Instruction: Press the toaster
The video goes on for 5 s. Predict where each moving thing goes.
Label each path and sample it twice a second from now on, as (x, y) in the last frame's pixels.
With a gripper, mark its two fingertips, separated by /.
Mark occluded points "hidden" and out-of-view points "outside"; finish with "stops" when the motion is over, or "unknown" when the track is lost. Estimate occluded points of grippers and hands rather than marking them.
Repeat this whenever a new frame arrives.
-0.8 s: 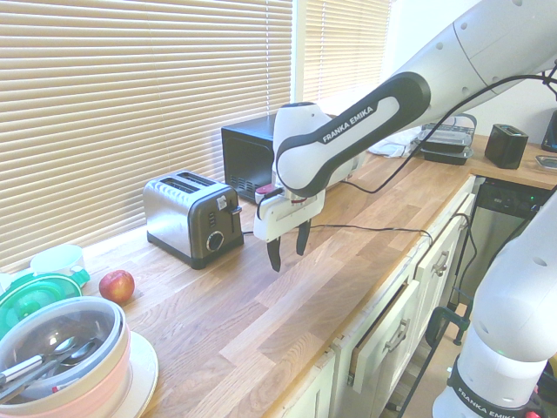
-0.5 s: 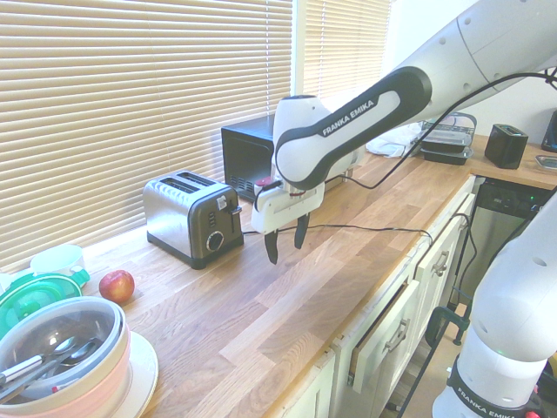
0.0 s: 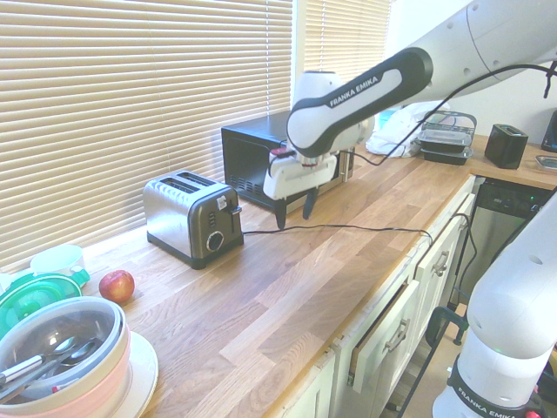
robot gripper: (282, 229)/(305, 218) (244, 185)/(266, 175) (233, 184)/(255, 174) (228, 186)/(247, 177) (229, 188)/(241, 183) (230, 191)/(236, 188) (231, 199)/(234, 198) (232, 210)/(234, 209) (232, 215)/(235, 214) (232, 226)/(234, 225) (236, 231)/(238, 230)

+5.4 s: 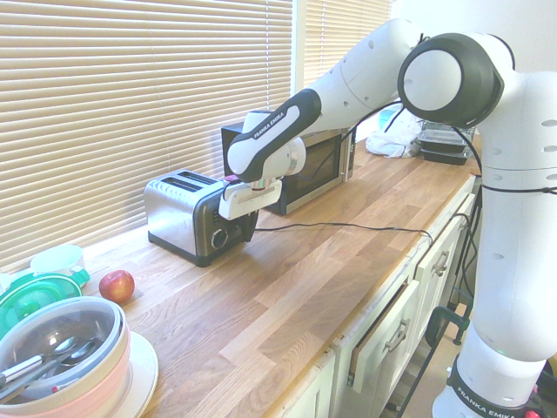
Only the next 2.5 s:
robot gripper: (246, 241)/(249, 239) (262, 232)/(265, 231) (279, 223)/(281, 222) (293, 218)/(296, 217) (302, 226)/(304, 225) (301, 232)/(309, 227)

